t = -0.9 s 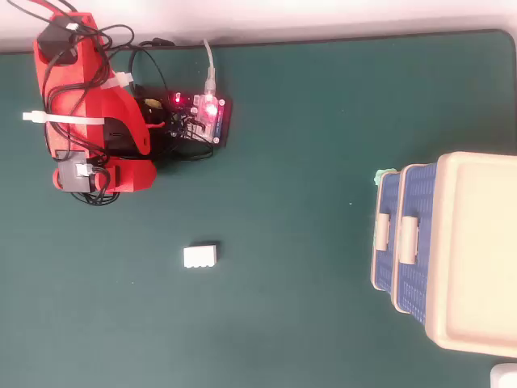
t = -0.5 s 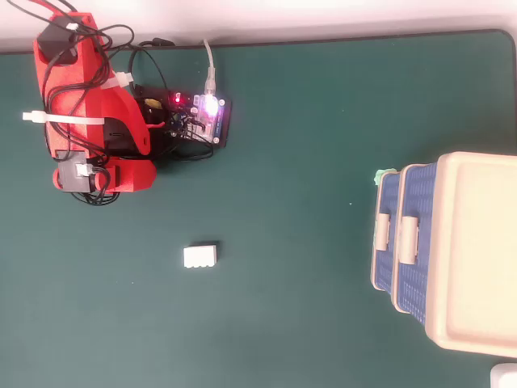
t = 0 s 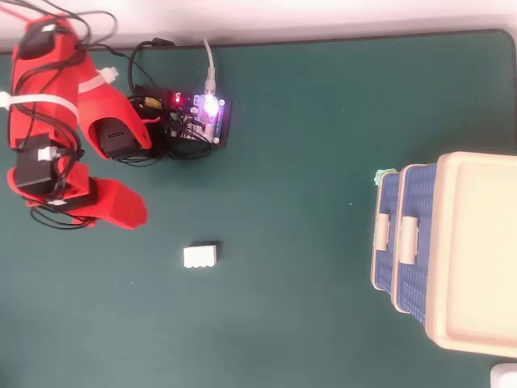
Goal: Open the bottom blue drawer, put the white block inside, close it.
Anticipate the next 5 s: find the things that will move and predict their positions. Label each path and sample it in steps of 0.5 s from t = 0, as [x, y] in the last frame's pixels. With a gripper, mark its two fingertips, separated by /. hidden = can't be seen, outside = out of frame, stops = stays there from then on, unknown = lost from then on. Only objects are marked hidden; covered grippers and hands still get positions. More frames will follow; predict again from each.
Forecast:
blue drawer with beige handle: [427, 238] [427, 238] [427, 238] [427, 238] [427, 238] [399, 234] [371, 231] [368, 231] stops
gripper: [110, 234]/[139, 234] [266, 225]/[283, 223] [340, 235]/[346, 229] [379, 234]/[383, 227] [394, 226]/[398, 223] [391, 229]/[394, 228] [303, 215]/[303, 215] [256, 246]/[265, 249] [157, 280]/[180, 259] [183, 313]/[189, 285] [187, 290]/[192, 265]

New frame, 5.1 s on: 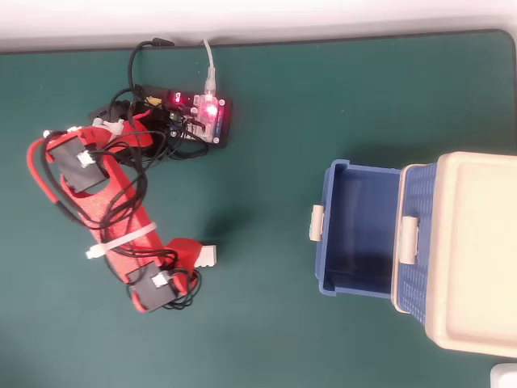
white block: [200, 256] hidden [200, 256] [205, 260] [222, 266] [312, 247] [364, 217] [373, 208] [373, 208] hidden hidden
blue drawer with beige handle: [366, 230] [366, 230] [366, 230] [366, 230] [366, 230] [366, 230] [366, 230] [366, 230] [366, 230] [391, 233] [416, 236]
gripper: [191, 289]/[196, 265] [212, 284]/[216, 260] [198, 278]/[205, 255] [206, 275]/[209, 262] [196, 291]/[203, 277] [322, 236]/[338, 230] [375, 215]/[395, 208] [283, 221]/[314, 221] [279, 247]/[307, 244] [364, 242]/[389, 234] [346, 260]/[373, 255]

